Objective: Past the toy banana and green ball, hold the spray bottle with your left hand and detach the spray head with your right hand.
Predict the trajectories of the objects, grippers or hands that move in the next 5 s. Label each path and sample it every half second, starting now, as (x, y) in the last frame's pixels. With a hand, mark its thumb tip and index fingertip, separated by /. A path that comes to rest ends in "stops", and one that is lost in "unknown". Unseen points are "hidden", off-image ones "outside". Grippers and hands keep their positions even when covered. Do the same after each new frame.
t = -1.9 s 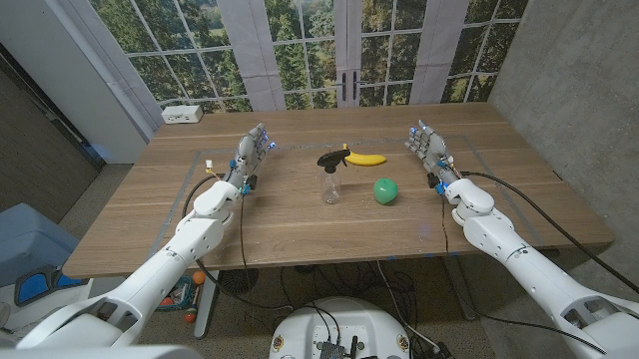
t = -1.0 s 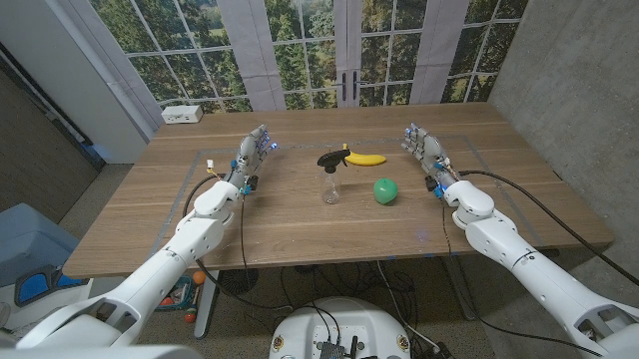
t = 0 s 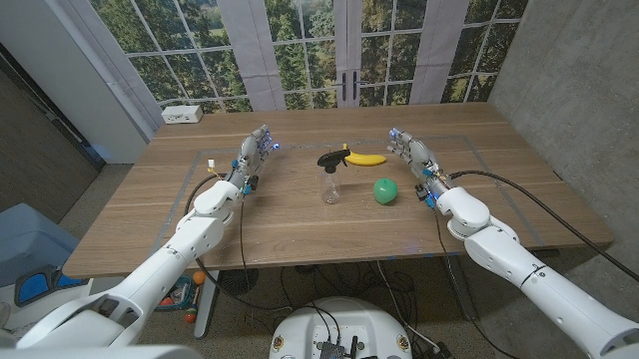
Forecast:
right robot hand: (388, 148)/(393, 130) (377, 153)/(381, 135) (366, 158)/(369, 141) (354, 163)/(356, 147) (349, 171)/(349, 154) (342, 175)/(346, 161) (334, 182)/(343, 166) (332, 187)/(338, 168) (323, 190)/(333, 169) (316, 187)/(327, 169) (315, 183)/(319, 172)

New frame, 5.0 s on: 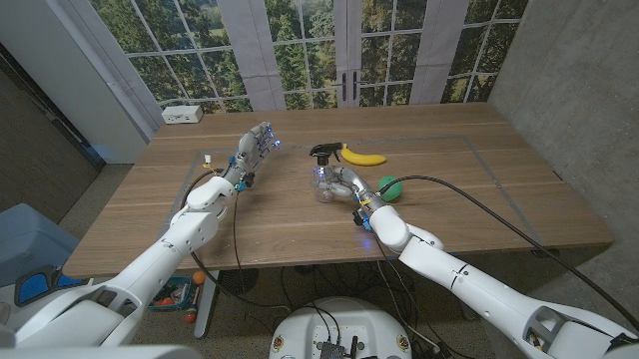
clear plastic bottle: (323, 184) (326, 184) (335, 178) (338, 170) (338, 167) (337, 163) (336, 160) (336, 158) (338, 156) (346, 152) (351, 149)
black spray head: (324, 153) (318, 151) (325, 143) (326, 137) (323, 136) (319, 136) (315, 136) (313, 135) (317, 130) (331, 121) (337, 119)
left robot hand: (267, 135)/(270, 123) (268, 134)/(271, 123) (274, 134)/(280, 121) (284, 133)/(291, 121) (295, 129)/(300, 121) (307, 133)/(307, 123) (319, 137)/(315, 126) (325, 140)/(319, 129) (328, 141)/(318, 128) (325, 141)/(319, 127) (326, 142)/(326, 120)
right robot hand: (315, 183)/(319, 172) (315, 183)/(321, 174) (322, 176)/(332, 166) (326, 171)/(337, 157) (325, 169)/(336, 154) (323, 169)/(336, 152) (320, 169)/(335, 150) (320, 167)/(334, 147) (323, 163)/(337, 143) (333, 155)/(345, 138) (337, 152)/(350, 134)

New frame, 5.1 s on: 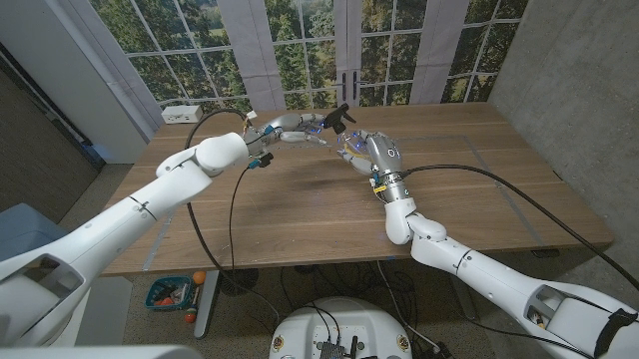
left robot hand: (326, 143)/(327, 119) (327, 142)/(332, 130) (330, 142)/(336, 131) (334, 136)/(338, 128) (332, 128)/(335, 103) (329, 127)/(325, 104) (330, 129)/(329, 111) (332, 132)/(336, 119) (334, 136)/(342, 128) (333, 129)/(335, 113) (331, 123)/(327, 99)

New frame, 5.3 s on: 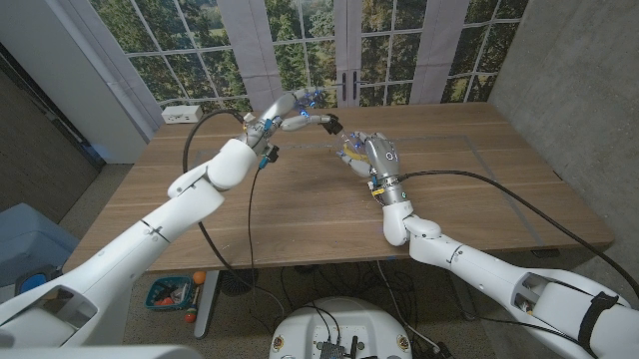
clear plastic bottle: (353, 149) (353, 147) (354, 146) (356, 144) (358, 143) (361, 141) (365, 139) (369, 137) (373, 135) (378, 133) (381, 131)
black spray head: (330, 125) (329, 120) (329, 118) (324, 113) (318, 108) (309, 101) (296, 93) (283, 84) (276, 84) (273, 89) (271, 96)
left robot hand: (329, 119)/(323, 91) (330, 127)/(327, 101) (332, 123)/(329, 107) (328, 117)/(324, 102) (324, 111)/(318, 97) (316, 104)/(309, 91) (304, 96)/(296, 83) (292, 88)/(282, 76) (285, 88)/(273, 76) (281, 93)/(268, 80) (279, 100)/(265, 86)
right robot hand: (337, 153)/(352, 135) (336, 150)/(352, 131) (337, 149)/(353, 130) (339, 147)/(355, 129) (341, 146)/(357, 128) (344, 145)/(361, 128) (349, 143)/(367, 127) (354, 141)/(373, 127) (359, 139)/(378, 125) (363, 135)/(382, 123) (365, 133)/(384, 121)

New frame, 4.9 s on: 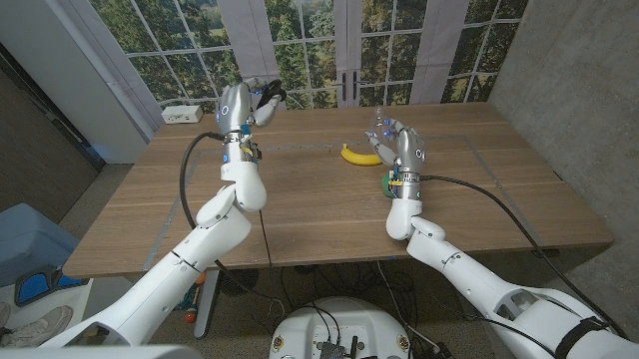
clear plastic bottle: (382, 131) (376, 130) (368, 131) (360, 138) (352, 148) (345, 155) (341, 160) (341, 162) (345, 165) (349, 168) (352, 158)
black spray head: (271, 94) (274, 106) (277, 119) (276, 130) (276, 140) (277, 148) (278, 155) (280, 161) (281, 171) (282, 180) (283, 182)
left robot hand: (279, 98)/(264, 84) (282, 111)/(269, 96) (285, 124)/(273, 110) (283, 135)/(274, 122) (283, 146)/(276, 133) (284, 155)/(277, 141) (286, 163)/(279, 149) (291, 166)/(282, 152) (292, 165)/(284, 147) (292, 164)/(285, 142) (294, 161)/(287, 137)
right robot hand: (366, 133)/(385, 121) (360, 136)/(380, 123) (354, 140)/(374, 126) (346, 147)/(365, 134) (339, 156)/(355, 145) (334, 163)/(348, 151) (330, 167)/(343, 155) (331, 169)/(344, 158) (333, 171)/(345, 160) (335, 172)/(346, 161) (337, 163)/(352, 150)

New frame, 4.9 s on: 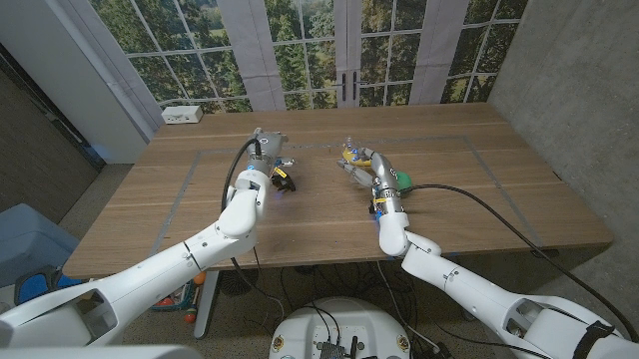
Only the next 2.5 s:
clear plastic bottle: (352, 158) (352, 160) (349, 172) stops
left robot hand: (294, 162)/(287, 138) (295, 159)/(289, 134) (297, 157)/(292, 133) (296, 153)/(290, 130) (296, 149)/(288, 127) (296, 147)/(288, 126)
right robot hand: (337, 163)/(353, 152) (335, 165)/(349, 149) (330, 168)/(349, 160) (335, 159)/(350, 150) (339, 151)/(351, 140) (341, 146)/(351, 135)

